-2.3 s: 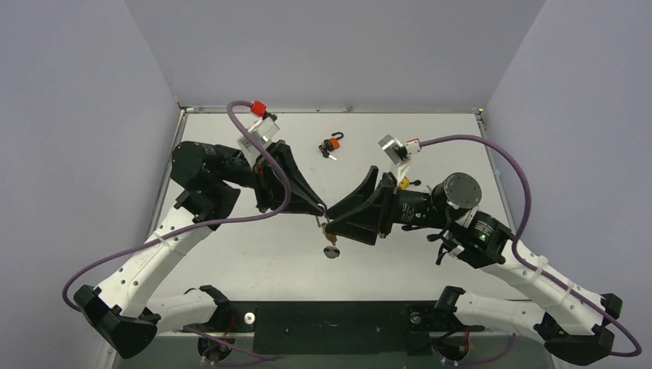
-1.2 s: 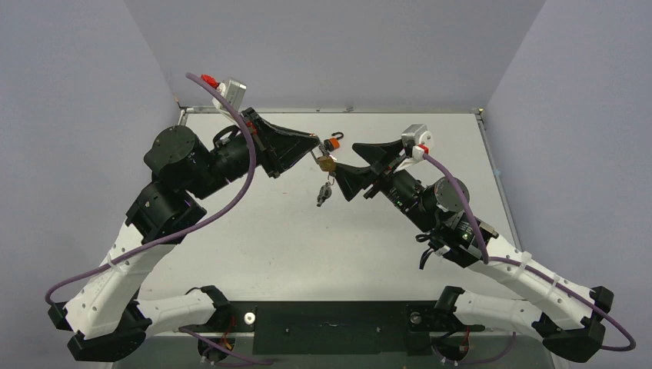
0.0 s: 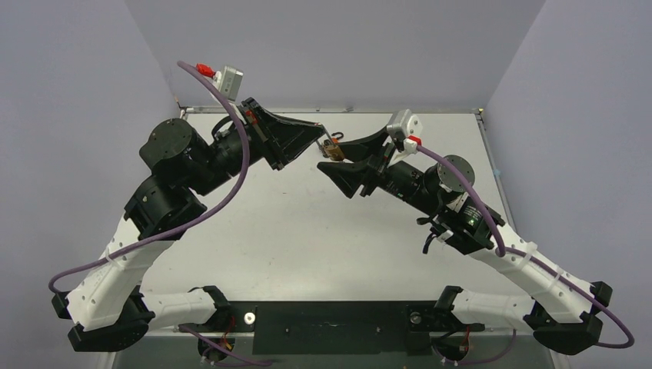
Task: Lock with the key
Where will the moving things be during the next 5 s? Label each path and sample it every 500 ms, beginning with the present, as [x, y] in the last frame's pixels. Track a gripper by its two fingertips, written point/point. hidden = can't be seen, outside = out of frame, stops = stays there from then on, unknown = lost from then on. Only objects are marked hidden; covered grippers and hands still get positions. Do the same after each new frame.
brass padlock: [332, 148] [332, 148] [330, 165] [333, 200] [333, 226] [329, 232] stops
key with grey figurine keychain: hidden hidden [350, 207] [348, 231] [345, 252] [345, 260] [348, 260] [350, 259] [347, 261] [344, 259] [339, 254]
robot's left gripper: [323, 126]/[323, 126] [323, 126]/[323, 126] [318, 139]/[320, 140] [311, 189]/[314, 198] [312, 214]/[313, 225] [314, 213]/[315, 223] [317, 220]/[317, 220] [318, 222]/[318, 222] [322, 221]/[322, 221] [326, 220]/[326, 220] [329, 217]/[329, 217]
robot's right gripper: [319, 162]/[327, 150] [324, 157]/[327, 152] [323, 173]/[324, 171] [334, 217]/[334, 215] [334, 242]/[333, 240] [331, 246]/[330, 245] [331, 247]/[331, 245] [331, 247]/[331, 245] [330, 244]/[330, 242] [328, 242]/[328, 240] [323, 241]/[323, 239]

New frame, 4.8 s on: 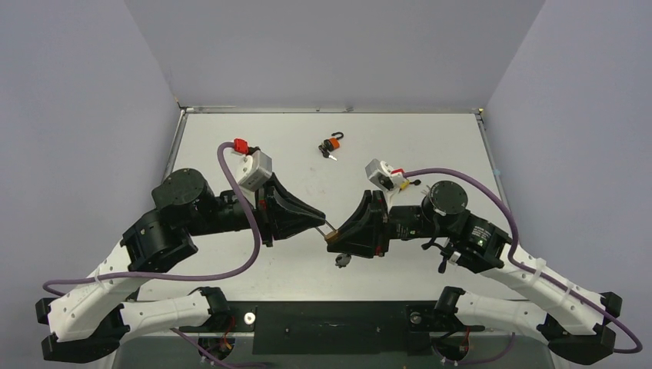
brass padlock: [329, 232] [323, 226] [310, 193] [316, 191] [315, 182] [325, 173] [375, 221] [389, 237] [403, 253] [410, 261] [410, 261]
key with grey figurine keychain: [342, 258] [332, 246] [321, 216] [326, 220] [325, 212] [348, 217] [402, 223] [406, 232] [410, 241] [410, 248] [410, 248]
robot's left gripper: [331, 221]/[331, 221] [323, 210]/[323, 210] [306, 176]/[306, 176] [312, 174]/[312, 174] [309, 166]/[309, 166] [312, 149]/[312, 149] [374, 207]/[374, 207] [403, 241]/[403, 241] [405, 247]/[409, 247] [385, 226]/[392, 226] [322, 181]/[331, 179]
robot's right gripper: [325, 243]/[325, 241] [325, 217]/[328, 202] [329, 212]/[336, 198] [322, 205]/[330, 195] [325, 201]/[325, 201] [347, 207]/[347, 207] [406, 217]/[406, 217] [433, 240]/[433, 240] [426, 246]/[426, 246] [414, 237]/[427, 248] [369, 172]/[387, 181]

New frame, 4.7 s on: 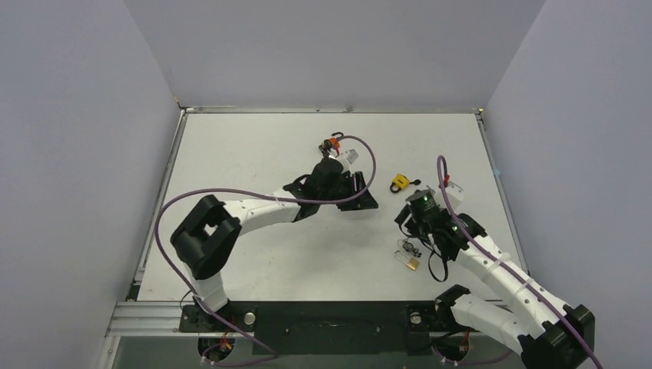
orange padlock: [333, 142] [333, 142] [333, 142] [333, 142] [333, 142] [333, 143] [325, 147] [319, 172] [317, 198] [319, 212] [324, 221]
black-headed keys: [327, 153] [327, 153] [327, 153] [326, 154] [326, 155] [325, 154] [312, 155] [304, 179] [306, 208] [311, 231] [319, 247]
robot's left gripper: [368, 205]/[376, 205] [303, 181]/[313, 180] [283, 193]/[293, 192] [281, 194]/[291, 193] [284, 196]/[293, 194] [287, 195]/[296, 193] [287, 195]/[296, 193] [283, 192]/[292, 190] [279, 204]/[288, 200] [293, 199]/[300, 196] [302, 179]/[304, 181]
robot's right gripper: [403, 218]/[420, 230] [349, 155]/[367, 162] [327, 140]/[336, 143] [326, 146]/[339, 148] [326, 139]/[340, 142] [322, 137]/[334, 141] [317, 144]/[326, 146] [312, 161]/[320, 161] [318, 210]/[326, 207] [314, 212]/[319, 207] [325, 232]/[326, 224]

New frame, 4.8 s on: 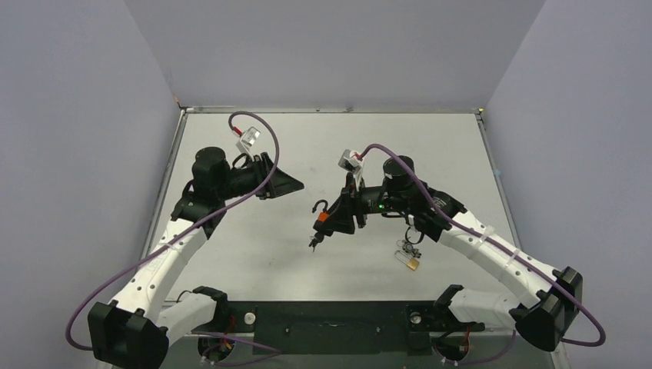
orange padlock: [322, 216] [326, 227] [322, 236] [321, 241] [322, 241] [318, 221] [314, 200] [310, 180] [307, 168] stops
black-headed keys: [315, 241] [324, 255] [325, 263] [325, 266] [325, 267] [325, 246] [326, 226] [326, 205] hidden hidden hidden
robot's left gripper: [298, 184]/[303, 184] [306, 188]/[306, 193] [313, 207]/[312, 207] [317, 222]/[315, 218] [317, 226]/[316, 224] [319, 222]/[319, 222] [312, 188]/[312, 188] [303, 166]/[303, 166] [297, 152]/[297, 152] stops
robot's right gripper: [322, 225]/[325, 218] [329, 236]/[327, 227] [325, 245]/[323, 236] [324, 250]/[323, 240] [325, 250]/[323, 240] [324, 247]/[324, 231] [331, 199]/[348, 183] [317, 182]/[330, 167] [304, 179]/[312, 172] stops

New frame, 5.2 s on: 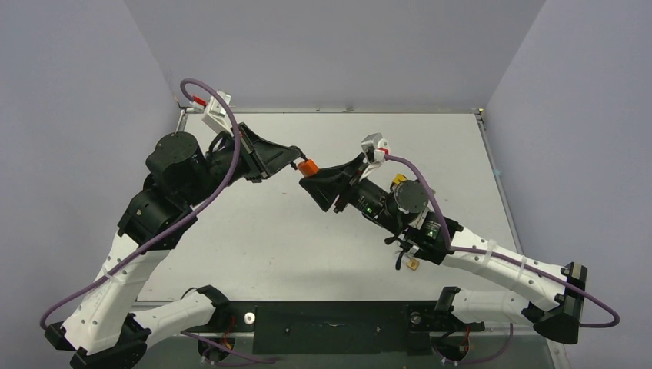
orange padlock: [307, 167] [313, 182] [319, 198] [325, 213] [331, 228] [332, 230] [332, 232] [334, 230] [335, 226] [333, 222] [330, 220]
robot's left gripper: [298, 150]/[298, 150] [300, 151]/[301, 151] [301, 151]/[301, 151] [303, 174]/[308, 179] [308, 204]/[307, 213] [308, 211]/[307, 221] [313, 216]/[313, 222] [320, 223]/[320, 223] [325, 220]/[325, 220] [325, 217]/[325, 217] [326, 212]/[326, 212]
robot's right gripper: [302, 179]/[309, 174] [306, 178]/[313, 172] [306, 178]/[310, 175] [322, 207]/[324, 202] [335, 237]/[335, 232] [336, 241]/[337, 236] [336, 241]/[337, 236] [336, 239]/[337, 234] [337, 234]/[338, 229] [333, 228]/[334, 223] [328, 226]/[329, 221]

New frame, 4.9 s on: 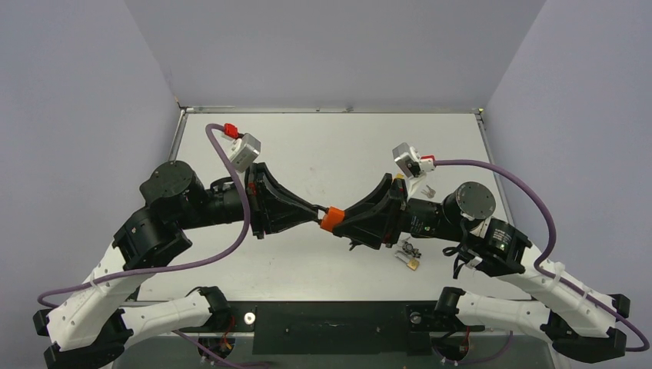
orange padlock: [330, 218] [332, 220] [337, 213] [339, 203] [341, 188] [344, 198] [341, 212] [332, 225] [329, 246] stops
black-headed keys: [356, 242] [352, 246] [357, 240] [358, 228] [365, 213] [362, 205] [356, 197] [349, 209] [349, 230] stops
robot's left gripper: [324, 213]/[324, 213] [332, 212]/[332, 212] [335, 204]/[335, 204] [340, 199]/[340, 199] [342, 187]/[342, 187] [373, 230]/[373, 230] [341, 235]/[341, 235] [328, 250]/[328, 250] [322, 271]/[322, 271] stops
robot's right gripper: [329, 226]/[330, 221] [322, 234]/[322, 229] [332, 219]/[333, 215] [333, 211]/[334, 207] [336, 187]/[336, 182] [336, 144]/[336, 142] [360, 142]/[364, 139] [359, 187]/[356, 163] [334, 226]/[329, 200] [333, 242]/[325, 216] [330, 253]/[323, 233]

